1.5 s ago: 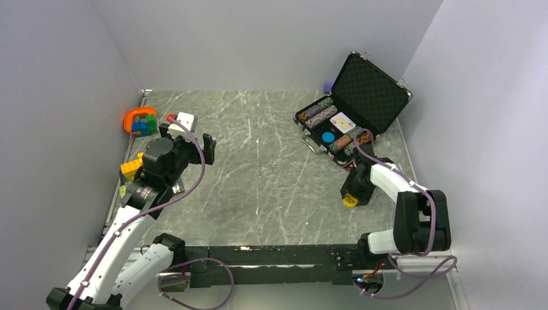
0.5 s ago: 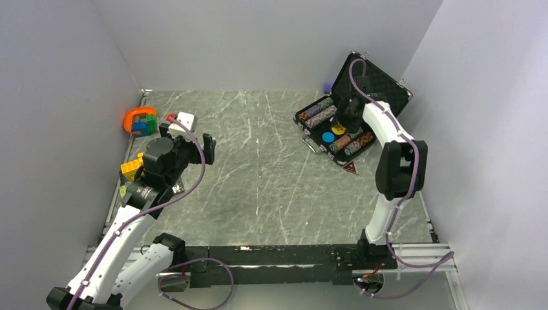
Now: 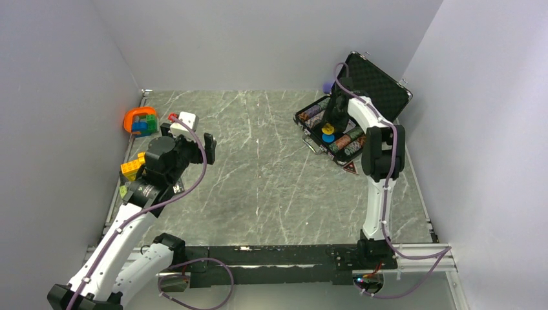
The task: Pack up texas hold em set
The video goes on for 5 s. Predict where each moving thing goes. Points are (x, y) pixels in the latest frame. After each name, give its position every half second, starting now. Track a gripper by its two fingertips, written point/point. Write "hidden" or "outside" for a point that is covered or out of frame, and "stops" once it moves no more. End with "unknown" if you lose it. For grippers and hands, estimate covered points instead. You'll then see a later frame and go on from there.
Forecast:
robot's right gripper: (323, 127)/(333, 132) (320, 129)/(330, 133) (319, 128)/(329, 132) (318, 127)/(331, 133) (318, 125)/(332, 131) (331, 123)/(347, 129) (335, 169)/(349, 174) stops

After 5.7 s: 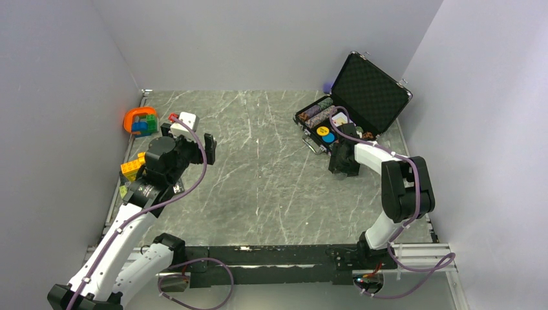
clear round dealer button: (340, 176) (340, 176) (340, 178) (341, 179) (340, 161) (329, 136) stops
robot's right gripper: (333, 172)/(347, 175) (333, 172)/(347, 175) (335, 172)/(346, 175) (335, 178)/(347, 181) (334, 155)/(346, 158) (325, 127)/(336, 129) (325, 131)/(335, 133) (323, 131)/(334, 133) (320, 132)/(330, 134) (318, 134)/(334, 137) (319, 120)/(338, 122)

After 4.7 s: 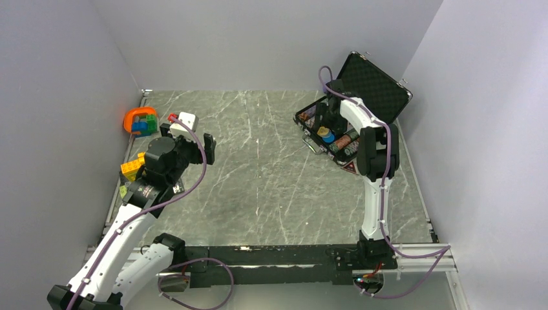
red and black triangular marker: (350, 168) (350, 168) (350, 168) (350, 168) (350, 168) (350, 168) (350, 168) (350, 169) (347, 173) (345, 177) (346, 179)
robot's right gripper: (317, 131)/(335, 134) (323, 110)/(345, 112) (340, 155)/(364, 158) (353, 168)/(371, 175) (351, 163)/(366, 172) (350, 162)/(365, 171) (348, 162)/(363, 170) (342, 162)/(356, 168) (340, 171)/(352, 177) (335, 178)/(353, 184) (335, 178)/(353, 182)

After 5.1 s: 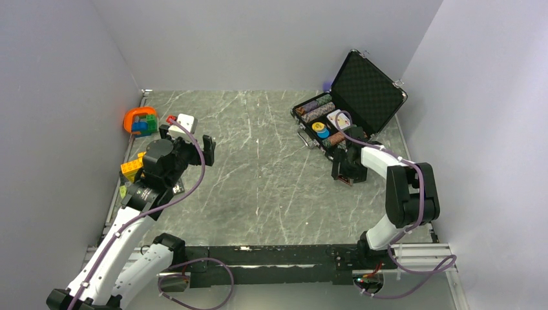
red and black triangular marker: (346, 179) (344, 178) (343, 177) (342, 176) (342, 176) (342, 176) (346, 178) (346, 143) (342, 121) stops
robot's right gripper: (335, 178)/(353, 181) (333, 177)/(351, 179) (334, 176)/(349, 179) (332, 173)/(350, 177) (333, 172)/(349, 177) (334, 172)/(349, 176) (338, 176)/(352, 180) (340, 136)/(355, 140) (335, 116)/(349, 119) (333, 117)/(347, 120) (331, 118)/(344, 121)

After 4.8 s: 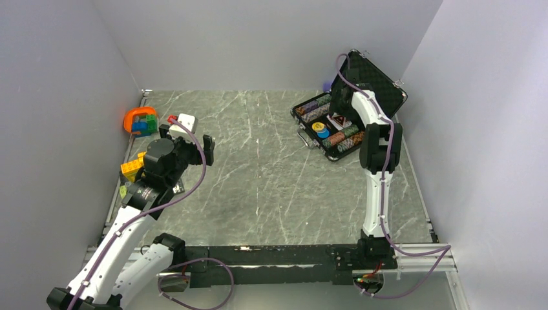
black poker case: (349, 106) (349, 106) (349, 106) (349, 106) (349, 106) (349, 106) (349, 106) (348, 106) (340, 114) (332, 123) (331, 124)
robot's right gripper: (332, 117)/(345, 120) (330, 118)/(345, 122) (329, 117)/(346, 121) (333, 84)/(354, 88) (386, 87)/(410, 95) (391, 87)/(414, 93) (388, 91)/(409, 96) (383, 90)/(402, 93) (365, 98)/(381, 99) (344, 106)/(362, 103) (342, 119)/(353, 121)

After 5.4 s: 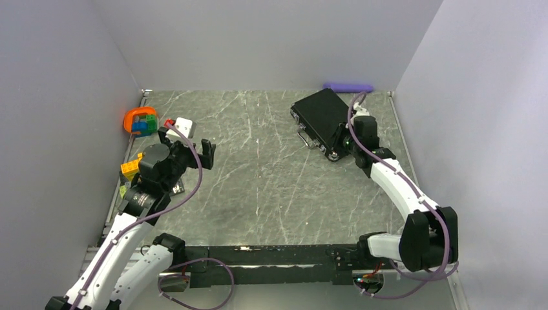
robot's right gripper: (327, 142)/(331, 143) (320, 144)/(322, 145) (316, 146)/(318, 147) (316, 150)/(318, 151) (317, 151)/(318, 151) (316, 159)/(318, 159) (308, 139)/(313, 139) (308, 148)/(313, 147) (316, 154)/(321, 153) (316, 153)/(322, 152) (306, 133)/(312, 132)

